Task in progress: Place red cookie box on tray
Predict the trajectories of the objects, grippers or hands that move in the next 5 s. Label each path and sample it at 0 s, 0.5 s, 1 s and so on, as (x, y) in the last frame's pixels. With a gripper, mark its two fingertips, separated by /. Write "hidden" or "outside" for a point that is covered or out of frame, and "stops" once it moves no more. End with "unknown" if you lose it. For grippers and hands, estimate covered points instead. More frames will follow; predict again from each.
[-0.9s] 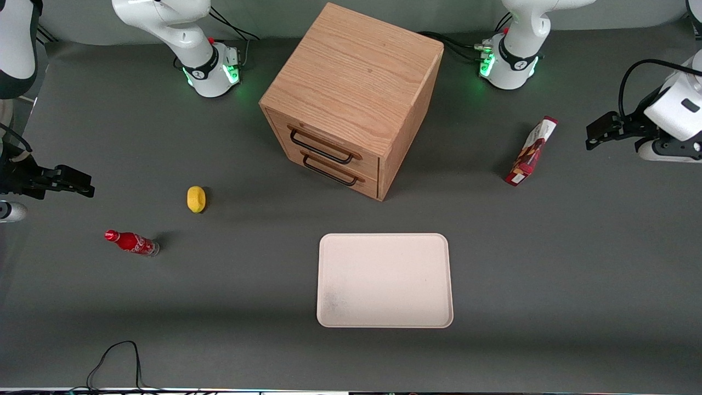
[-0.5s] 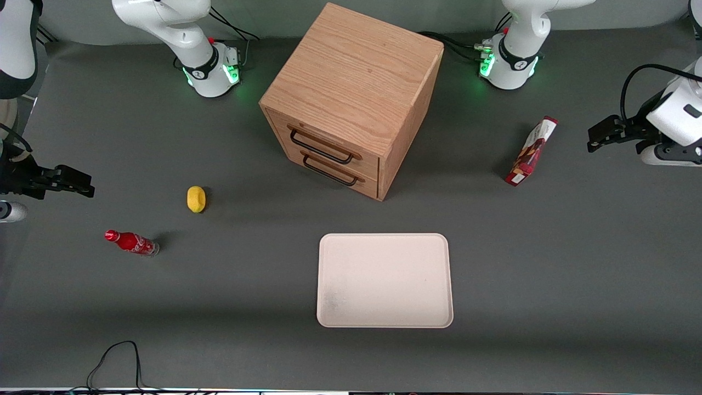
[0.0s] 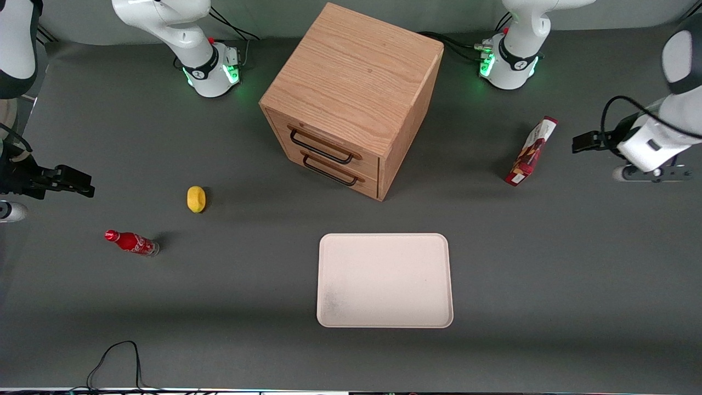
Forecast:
red cookie box: (531, 151) (531, 151) (531, 151) (531, 151) (534, 152) (546, 155) (532, 177) (484, 226) (445, 262) (435, 271) (434, 272)
gripper: (575, 149)/(614, 149) (549, 149)/(582, 152) (528, 146)/(557, 154) (522, 149)/(546, 157) (530, 153)/(532, 154) (547, 155)/(548, 155) (540, 174)/(541, 174) (488, 230)/(489, 230) (444, 270)/(445, 270) (434, 276)/(437, 276) (430, 281)/(459, 281)

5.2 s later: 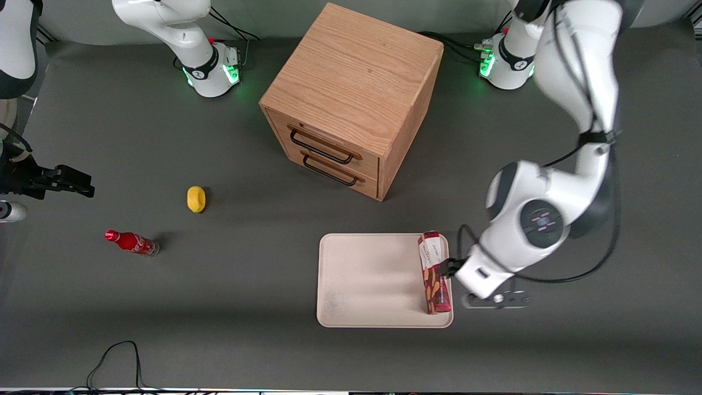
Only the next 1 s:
gripper: (447, 276)/(483, 275) (538, 212)/(579, 210) (579, 146)/(623, 143)

